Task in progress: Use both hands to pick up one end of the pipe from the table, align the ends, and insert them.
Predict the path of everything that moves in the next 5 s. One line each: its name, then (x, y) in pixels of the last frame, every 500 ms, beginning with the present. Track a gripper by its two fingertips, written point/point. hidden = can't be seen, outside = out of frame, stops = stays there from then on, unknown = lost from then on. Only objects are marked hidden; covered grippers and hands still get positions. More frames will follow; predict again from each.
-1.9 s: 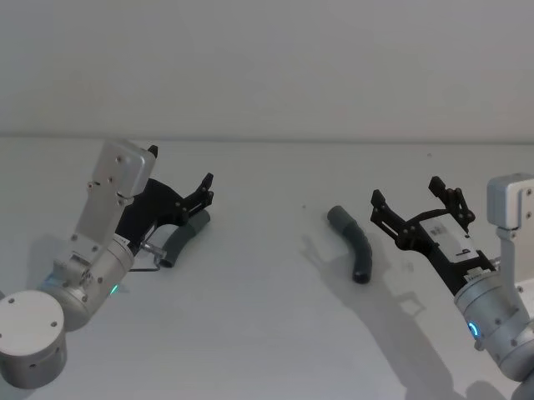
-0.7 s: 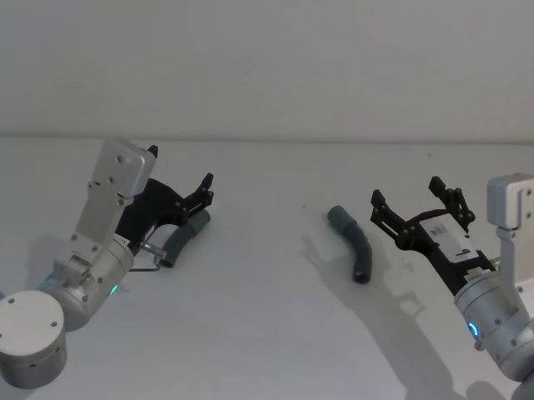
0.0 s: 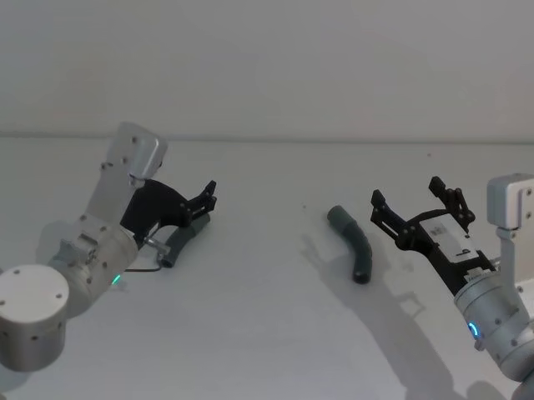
robot's left gripper: (161, 155)/(212, 184) (154, 166)/(201, 193) (152, 186)/(195, 213) (153, 192)/(194, 219) (159, 195)/(199, 223) (166, 199)/(205, 227) (170, 204)/(208, 231) (178, 210)/(201, 227) (182, 214)/(196, 224) stops
robot's right gripper: (376, 194)/(432, 180) (376, 194)/(432, 180) (376, 194)/(432, 180) (376, 194)/(432, 180) (376, 194)/(432, 180) (376, 194)/(432, 180) (376, 194)/(432, 180) (376, 194)/(432, 180) (376, 194)/(432, 180) (369, 192)/(424, 177) (342, 205)/(392, 188)

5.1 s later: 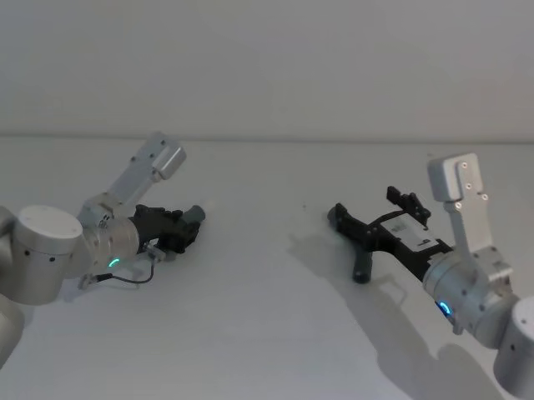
gray corrugated pipe with white connector: (182, 231) (182, 231) (182, 231) (182, 231) (182, 231) (182, 231) (182, 231) (182, 231) (183, 227) (189, 211) (197, 198)
gray corrugated pipe with wide socket: (353, 241) (353, 241) (353, 241) (353, 241) (353, 241) (353, 241) (350, 241) (346, 241) (345, 235) (344, 211) (339, 198)
robot's left gripper: (182, 214)/(196, 224) (182, 214)/(196, 224) (182, 214)/(196, 224) (182, 214)/(196, 224) (182, 214)/(196, 224) (182, 214)/(196, 224) (182, 214)/(196, 224) (182, 214)/(196, 224) (183, 214)/(196, 223) (192, 192)/(205, 203) (203, 180)/(214, 194)
robot's right gripper: (338, 208)/(387, 191) (332, 224)/(377, 206) (338, 229)/(381, 211) (334, 239)/(376, 220) (332, 243)/(373, 225) (327, 248)/(368, 230) (331, 246)/(359, 234) (340, 243)/(352, 238) (339, 242)/(351, 237) (339, 210)/(351, 204) (335, 198)/(346, 189)

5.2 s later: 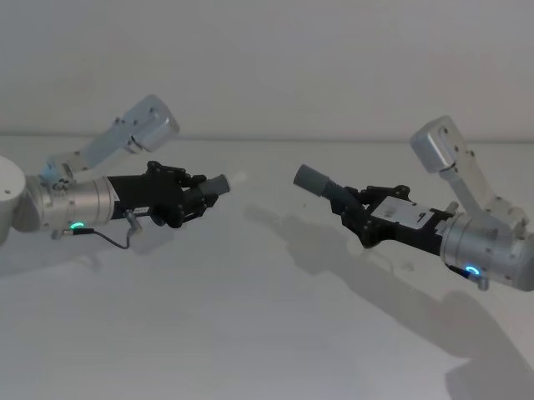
gray corrugated pipe with white connector: (200, 195) (202, 203) (203, 219) (210, 224) (218, 230) (225, 233) (228, 233) (229, 233) (224, 233) stops
gray corrugated pipe with wide socket: (337, 198) (337, 225) (341, 239) (338, 246) (336, 253) (332, 253) (329, 248) stops
robot's left gripper: (206, 180)/(215, 196) (212, 190)/(217, 208) (215, 205)/(217, 224) (225, 212)/(226, 232) (232, 217)/(233, 237) (238, 220)/(239, 239) (241, 219)/(242, 238) (242, 220)/(242, 239) (237, 220)/(237, 239) stops
robot's right gripper: (334, 204)/(344, 194) (337, 231)/(344, 219) (342, 245)/(349, 232) (341, 259)/(347, 246) (338, 264)/(344, 250) (334, 261)/(340, 247) (329, 256)/(335, 242) stops

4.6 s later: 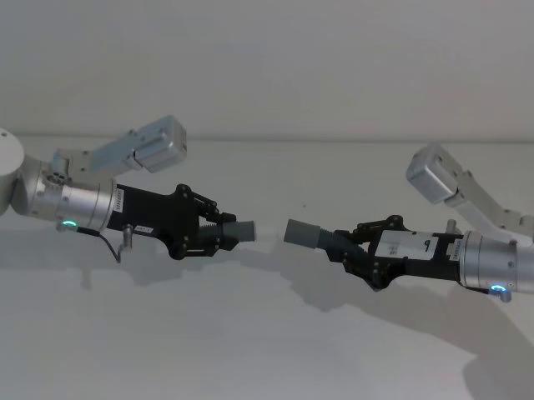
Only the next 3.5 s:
gray corrugated pipe with wide socket: (330, 244) (330, 246) (330, 248) (330, 249) (328, 248) (323, 247) (315, 247) (308, 247)
robot's right gripper: (329, 252)/(335, 238) (330, 254)/(336, 240) (330, 256)/(336, 243) (330, 257)/(335, 243) (328, 256)/(334, 242) (323, 254)/(329, 241) (314, 254)/(320, 241) (306, 255)/(312, 242)

